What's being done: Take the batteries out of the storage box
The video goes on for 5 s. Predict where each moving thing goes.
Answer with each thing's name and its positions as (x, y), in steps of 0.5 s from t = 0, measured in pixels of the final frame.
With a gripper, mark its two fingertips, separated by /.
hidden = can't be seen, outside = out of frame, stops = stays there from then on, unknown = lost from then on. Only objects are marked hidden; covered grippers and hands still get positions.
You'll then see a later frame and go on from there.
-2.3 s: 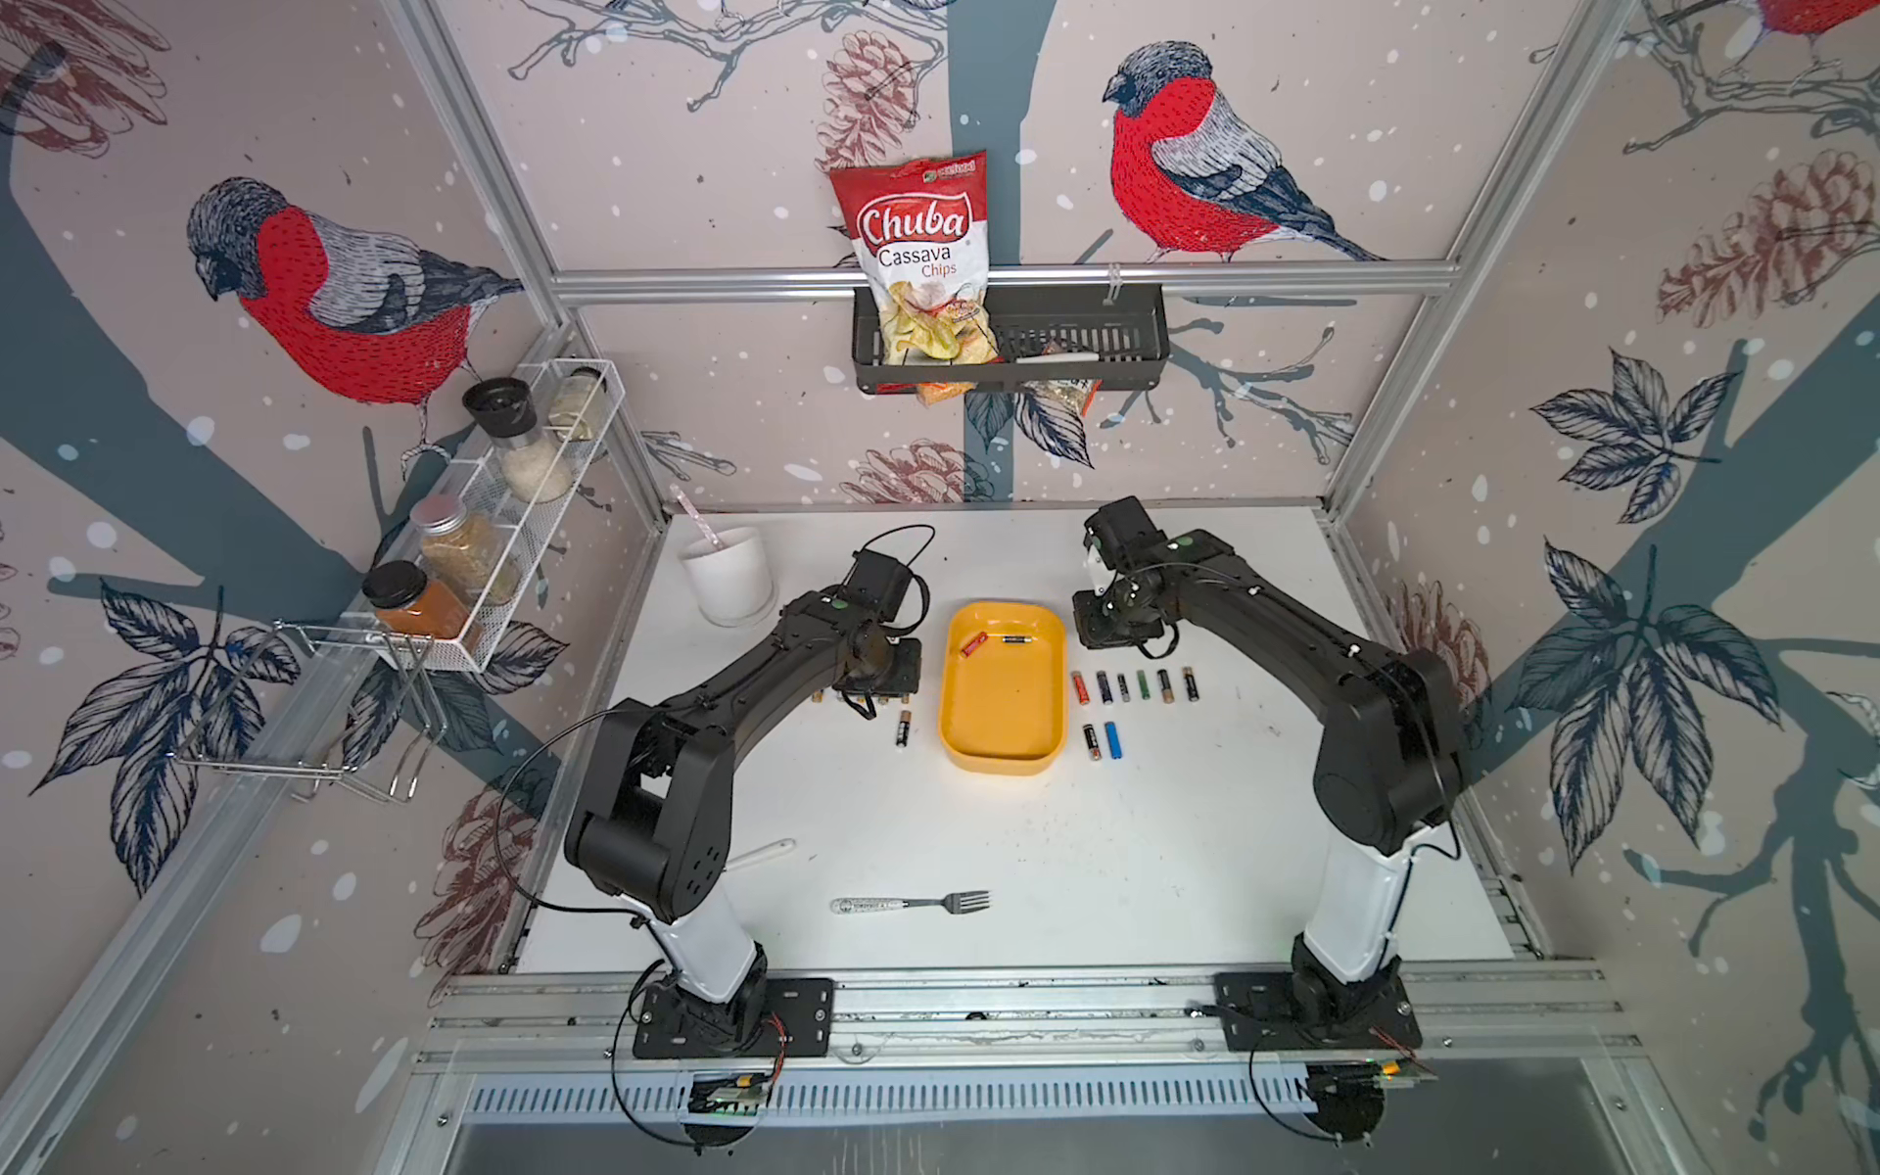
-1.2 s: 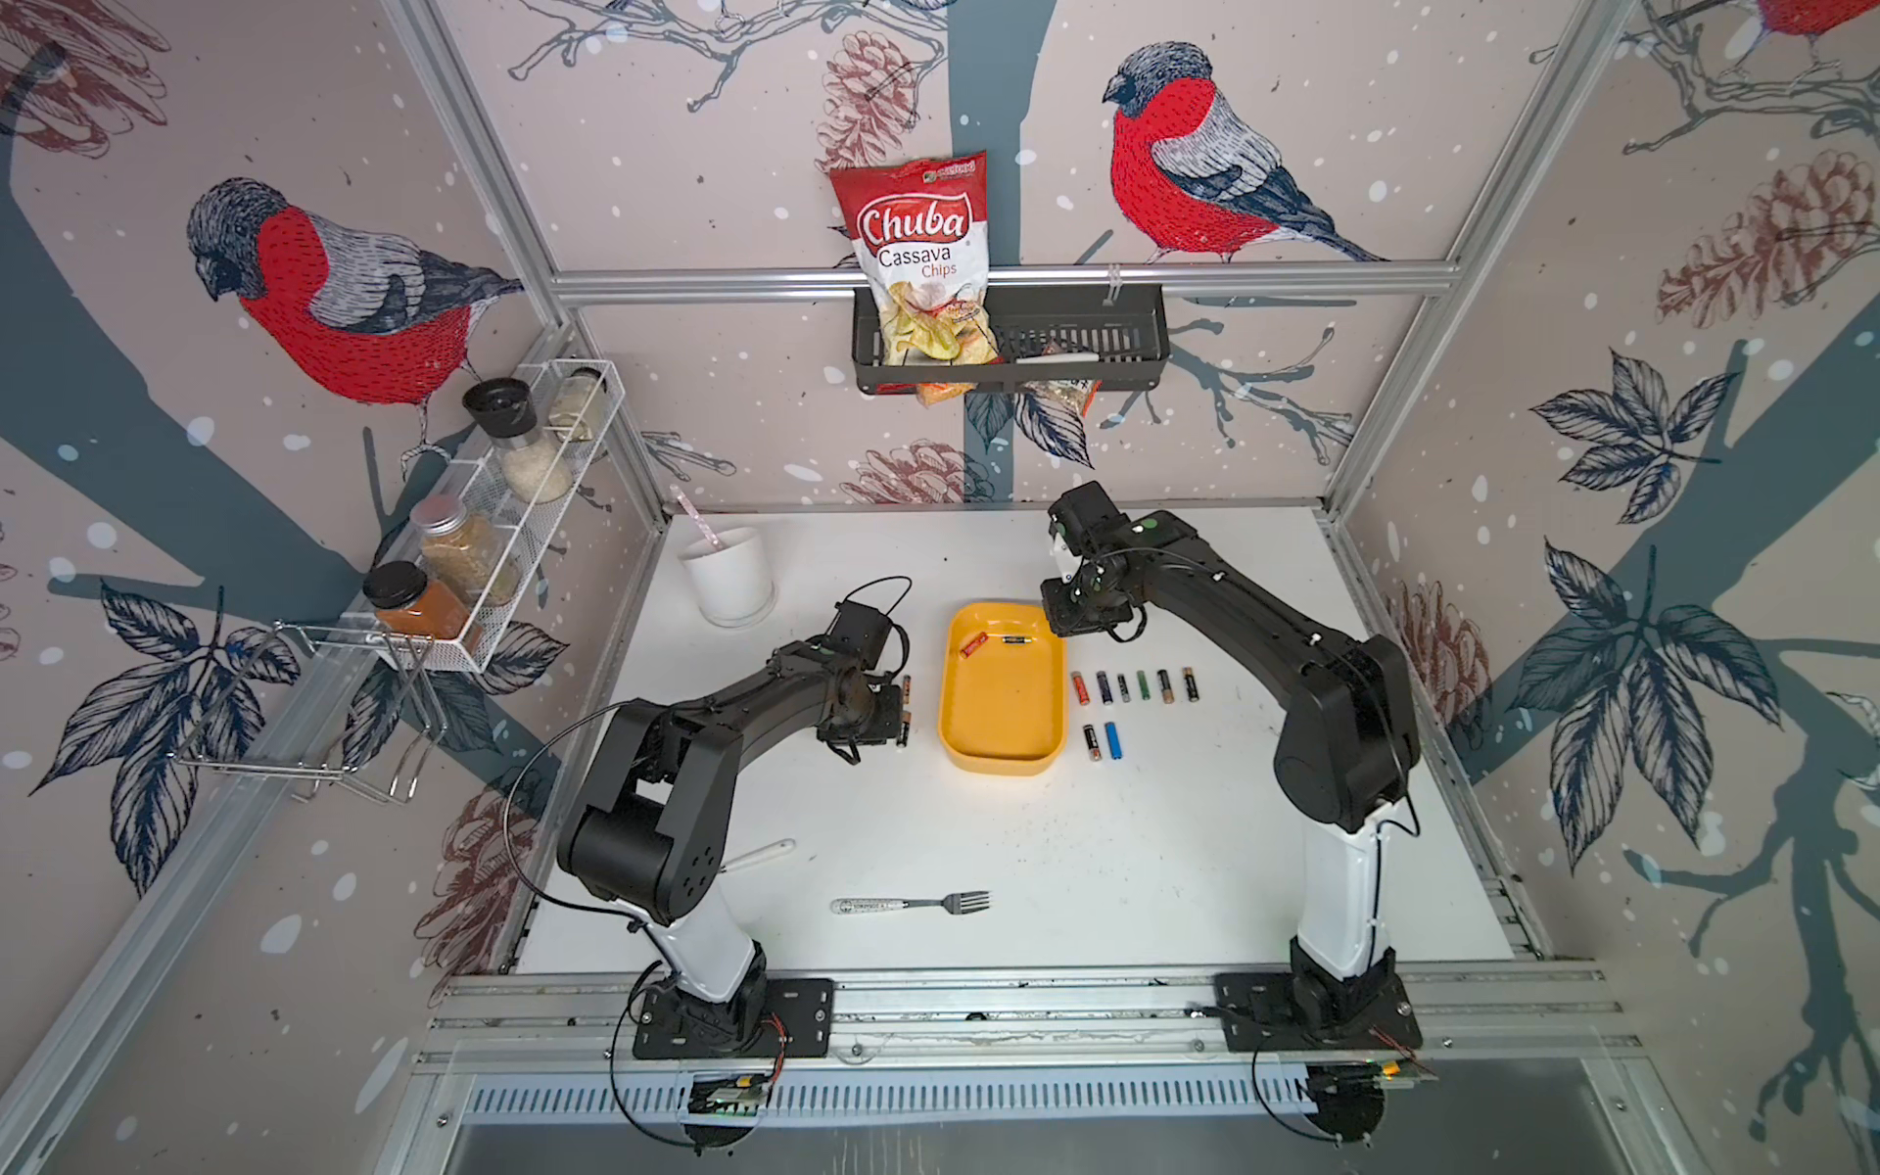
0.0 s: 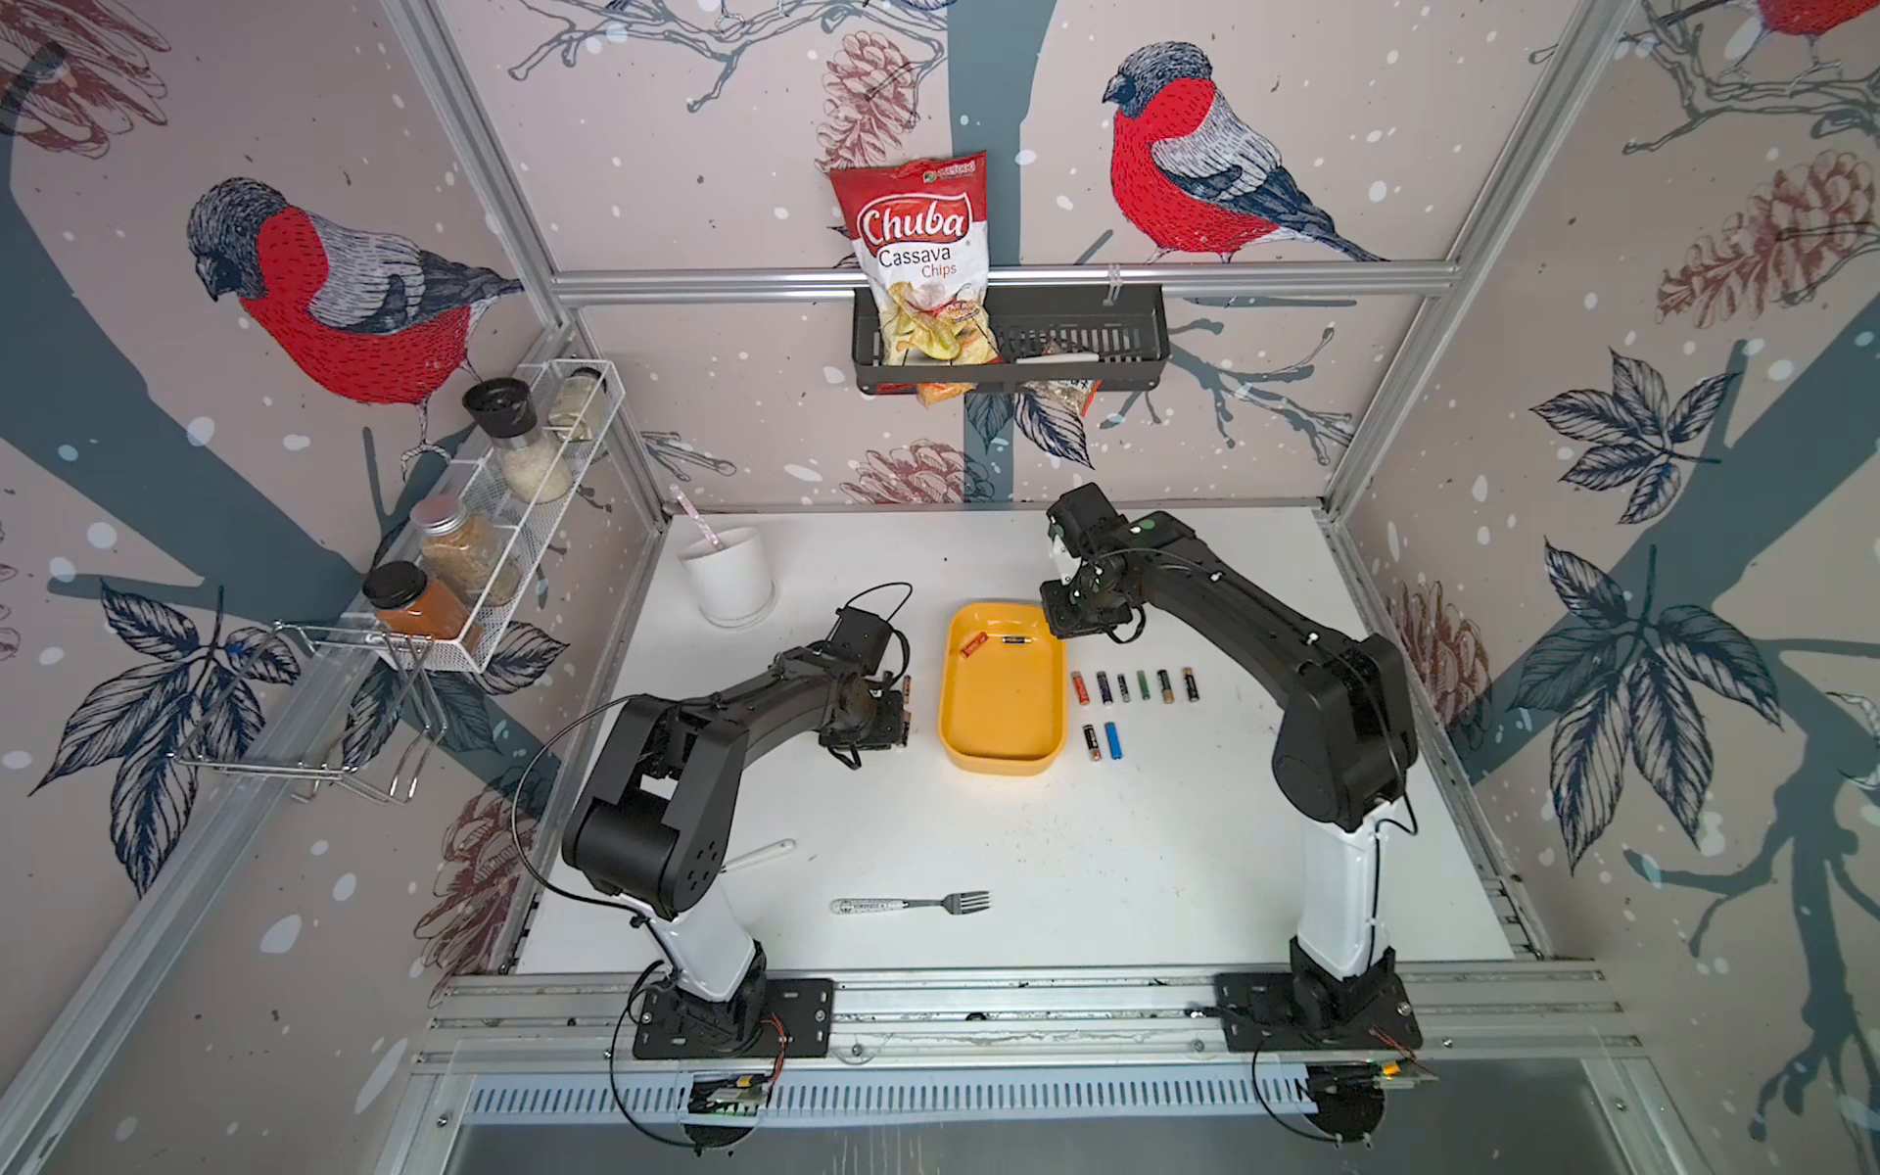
robot's left gripper: (875, 737)/(889, 736) (873, 725)/(888, 724) (873, 708)/(889, 707) (872, 711)/(888, 711) (871, 711)/(887, 711) (870, 710)/(887, 709) (870, 709)/(887, 708) (872, 700)/(889, 699) (874, 693)/(890, 692) stops
robot's right gripper: (1051, 628)/(1071, 625) (1028, 632)/(1048, 630) (991, 631)/(1011, 633) (974, 639)/(993, 642) (966, 642)/(985, 645) (962, 640)/(981, 642) (969, 646)/(983, 647) (972, 652)/(986, 651) (978, 656)/(989, 655) (990, 638)/(1002, 638) (1070, 656)/(1083, 657)

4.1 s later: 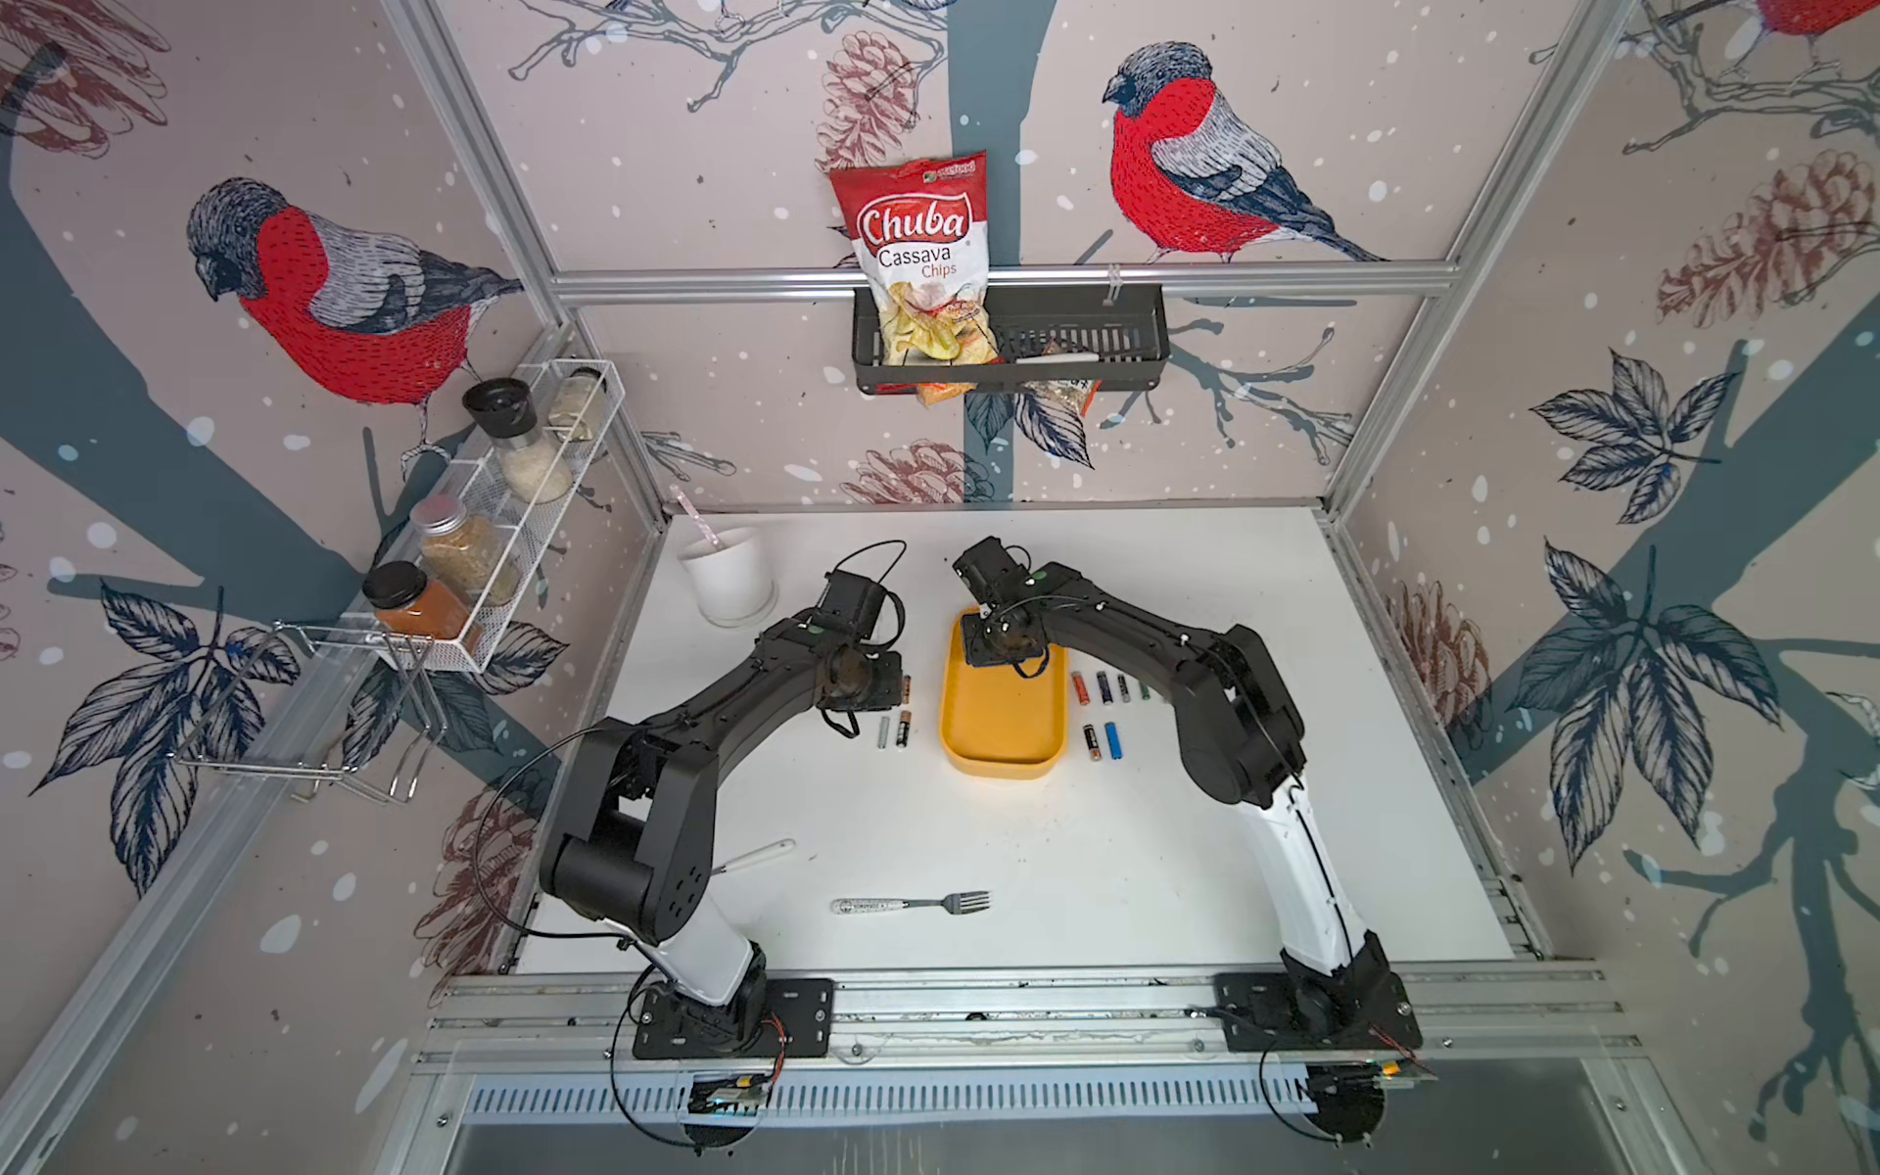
robot's left gripper: (874, 693)/(890, 692) (874, 689)/(891, 688) (877, 681)/(893, 681) (880, 681)/(896, 680) (879, 683)/(896, 682) (879, 684)/(896, 684) (879, 684)/(896, 684) (879, 684)/(896, 683) (884, 671)/(901, 671) (936, 640)/(956, 641) (983, 642)/(1008, 646)
robot's right gripper: (979, 652)/(990, 651) (1002, 637)/(1014, 636) (1088, 669)/(1101, 669) (1132, 724)/(1146, 725) (1132, 738)/(1145, 738) (1130, 742)/(1143, 741) (1128, 744)/(1144, 743) (1127, 740)/(1144, 739) (1126, 720)/(1144, 720) (1124, 685)/(1143, 686) (1108, 650)/(1126, 652)

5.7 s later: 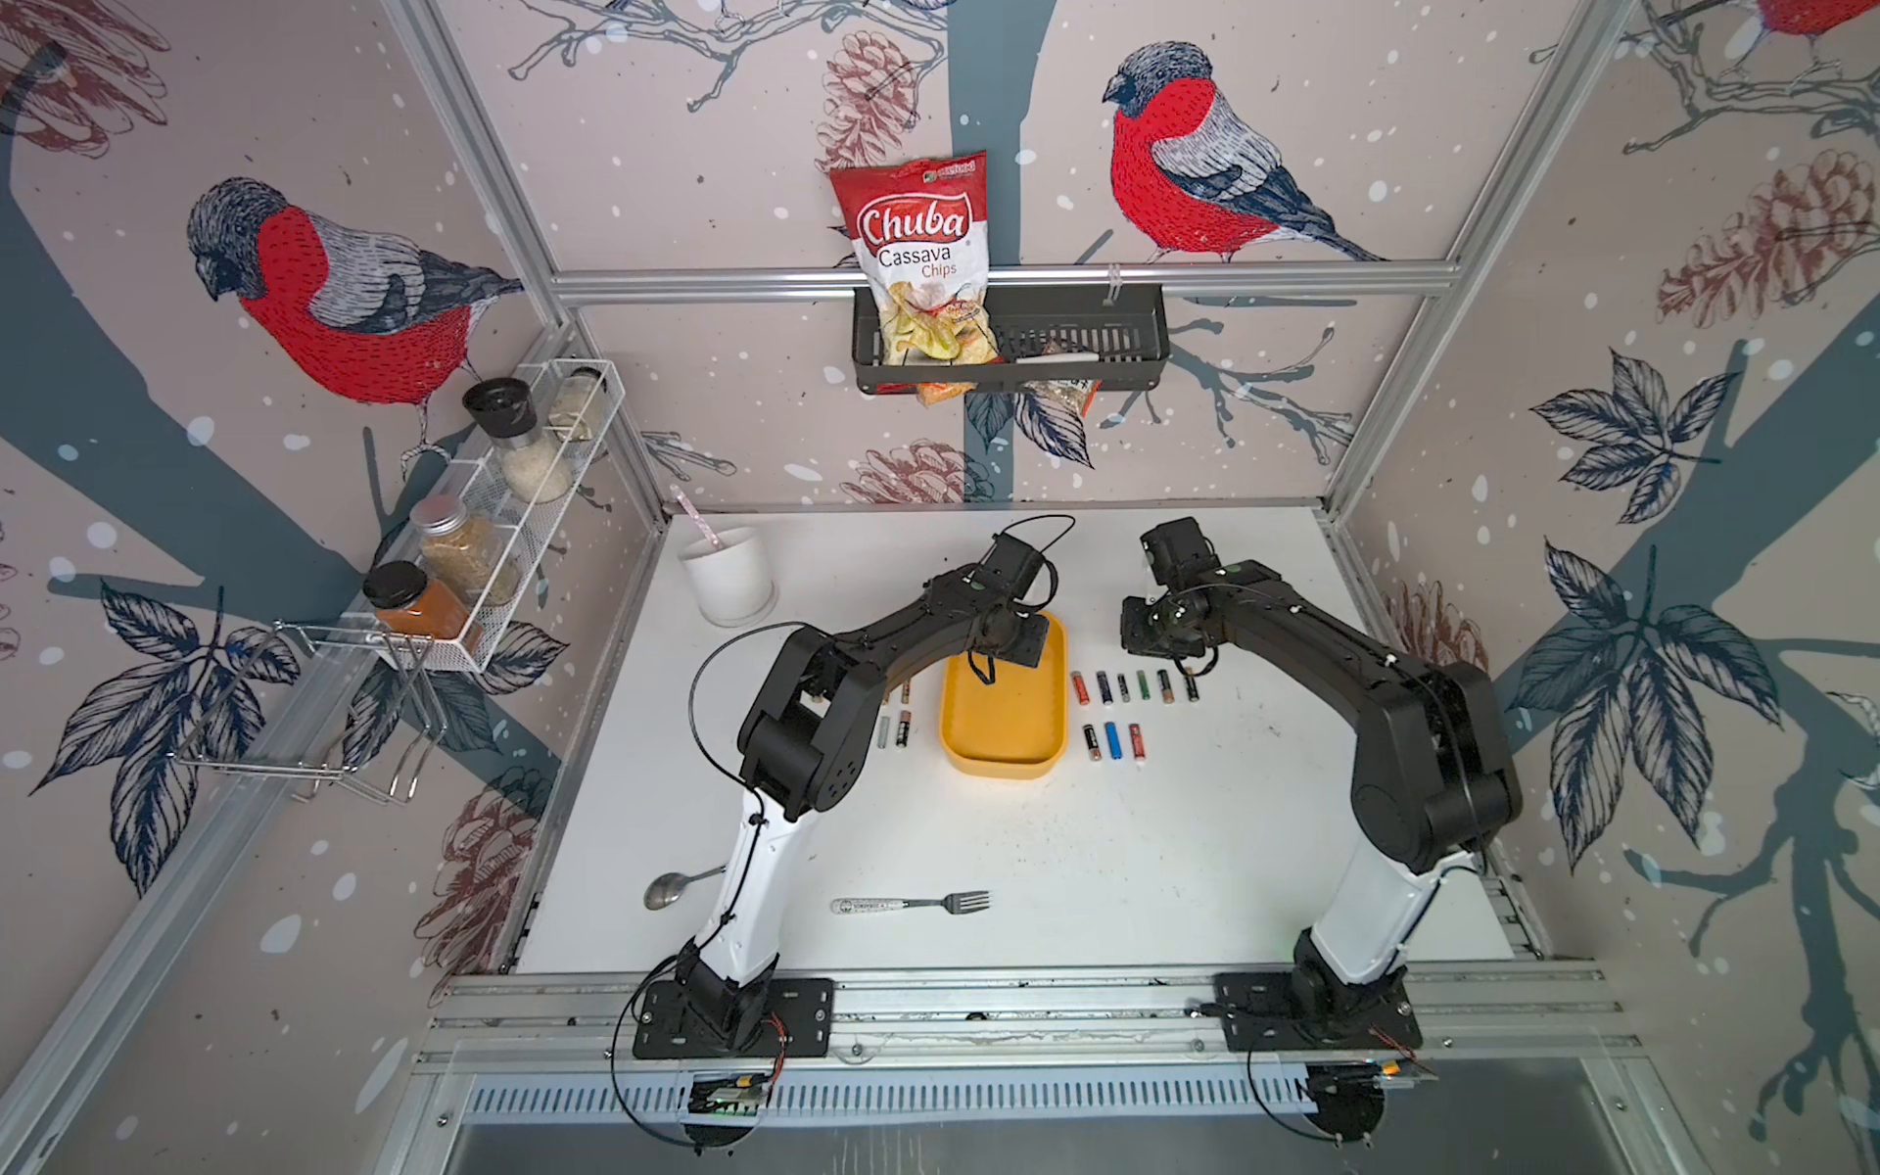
robot's left gripper: (1008, 640)/(1039, 648) (1014, 633)/(1043, 644) (1013, 640)/(1041, 651) (1017, 645)/(1032, 652) (1015, 648)/(1026, 653) (1018, 650)/(1026, 653) (1010, 654)/(1018, 657) (986, 654)/(994, 656) (915, 648)/(924, 649) (854, 705)/(863, 704) (856, 728)/(865, 728)

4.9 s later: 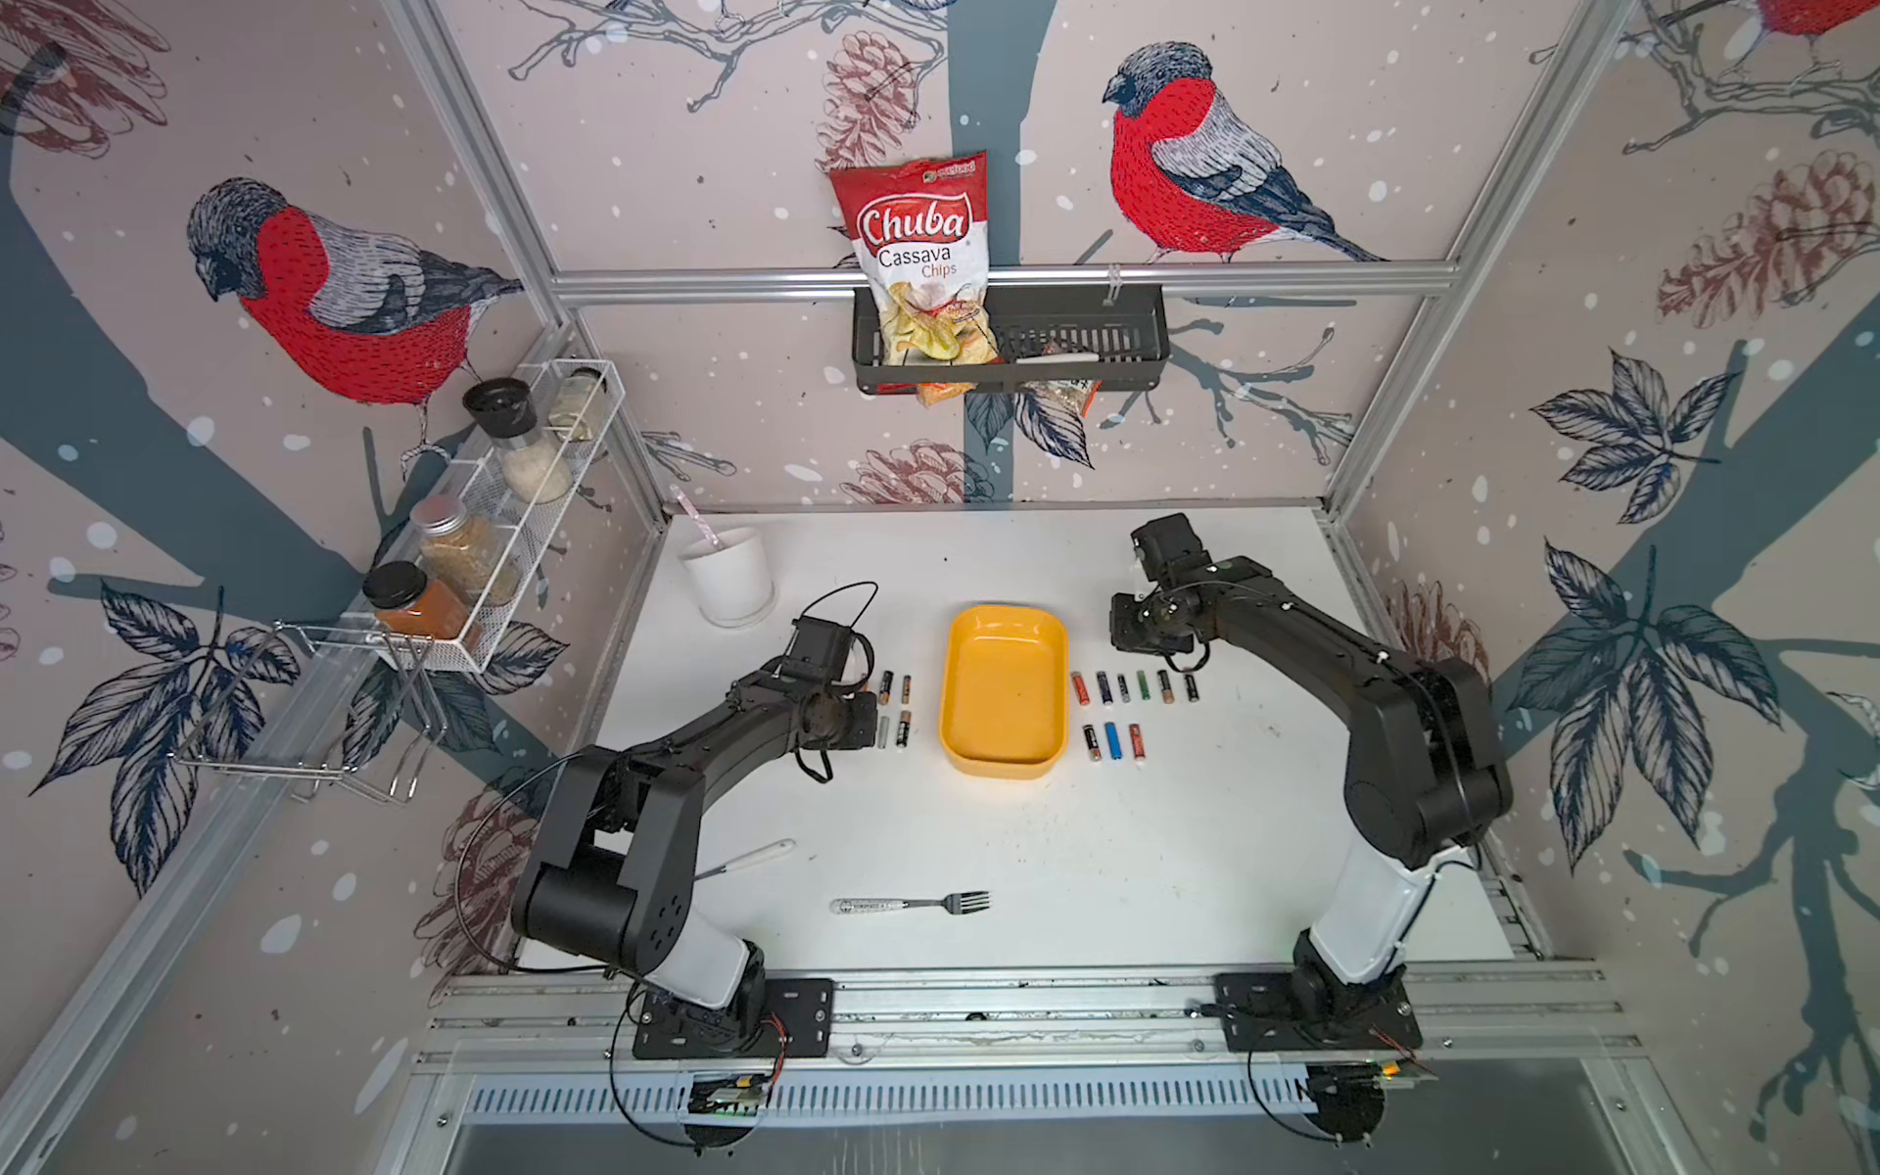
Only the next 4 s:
robot's left gripper: (855, 728)/(864, 728) (856, 732)/(864, 732) (855, 732)/(866, 732) (853, 728)/(869, 728) (825, 691)/(871, 689) (727, 677)/(798, 660) (694, 689)/(765, 671) (707, 674)/(778, 658) (707, 674)/(778, 658)
robot's right gripper: (1113, 637)/(1131, 640) (1111, 636)/(1129, 638) (1111, 637)/(1129, 639) (1111, 638)/(1129, 640) (1098, 620)/(1164, 628) (1187, 610)/(1262, 626) (1273, 644)/(1343, 681) stops

